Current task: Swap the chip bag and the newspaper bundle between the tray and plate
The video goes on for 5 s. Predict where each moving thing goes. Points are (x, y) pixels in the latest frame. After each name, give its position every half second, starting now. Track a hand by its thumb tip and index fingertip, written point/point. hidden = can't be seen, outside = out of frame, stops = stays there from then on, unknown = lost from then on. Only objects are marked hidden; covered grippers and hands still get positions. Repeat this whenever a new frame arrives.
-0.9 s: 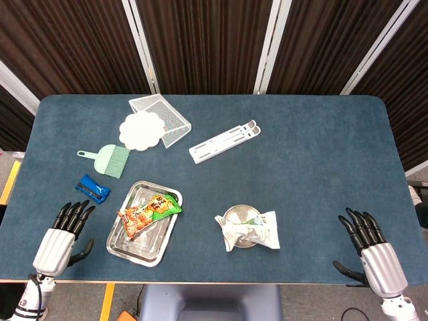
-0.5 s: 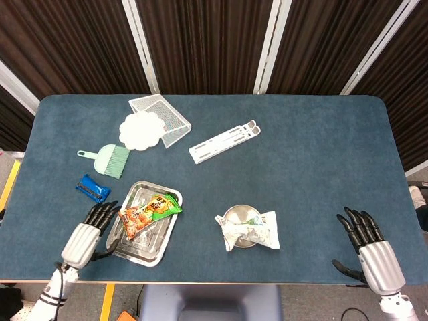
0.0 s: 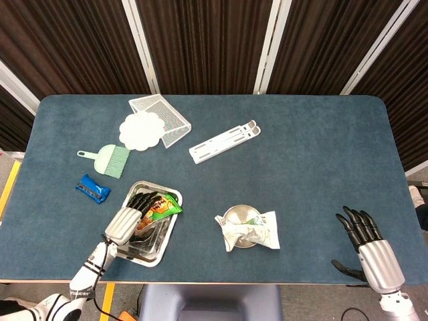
orange and green chip bag: (150, 214) (152, 215) (167, 195) (204, 176) (216, 179) (213, 180) stops
white newspaper bundle: (249, 231) (249, 231) (249, 231) (249, 231) (249, 231) (249, 231) (249, 232) (241, 236) (211, 253) (204, 259) (204, 259)
left robot hand: (152, 229)/(161, 198) (155, 223)/(161, 197) (167, 196)/(175, 181) (202, 179)/(212, 161) (213, 182)/(225, 156) (171, 202)/(183, 172) (109, 217)/(115, 185) (101, 214)/(105, 182) (94, 213)/(98, 180) (87, 213)/(90, 179) (86, 212)/(89, 179)
right robot hand: (332, 261)/(336, 214) (334, 259)/(340, 212) (336, 257)/(342, 210) (338, 250)/(343, 203) (333, 252)/(337, 205) (293, 250)/(287, 204) (257, 244)/(249, 208) (240, 242)/(240, 228) (210, 258)/(208, 244) (225, 250)/(212, 214) (230, 206)/(223, 164)

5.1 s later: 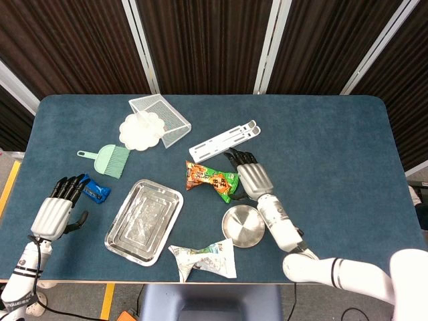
orange and green chip bag: (212, 180) (212, 179) (215, 179) (234, 196) (241, 218) (245, 221) stops
white newspaper bundle: (204, 259) (204, 259) (204, 259) (204, 259) (204, 259) (204, 259) (204, 259) (204, 259) (204, 259) (195, 252) (176, 224)
left robot hand: (86, 211)/(90, 179) (84, 208)/(87, 175) (83, 209)/(86, 177) (91, 214)/(94, 181) (96, 218)/(102, 187) (115, 226)/(124, 194) (151, 252)/(167, 218) (185, 275)/(205, 243) (196, 272)/(213, 245) (196, 250)/(203, 238) (175, 223)/(182, 211)
right robot hand: (229, 195)/(225, 153) (211, 192)/(207, 158) (218, 186)/(218, 170) (241, 204)/(238, 184) (250, 230)/(240, 193) (270, 235)/(263, 189) (307, 239)/(308, 190) (328, 238)/(335, 187) (328, 241)/(333, 190) (325, 242)/(329, 191) (321, 245)/(323, 195)

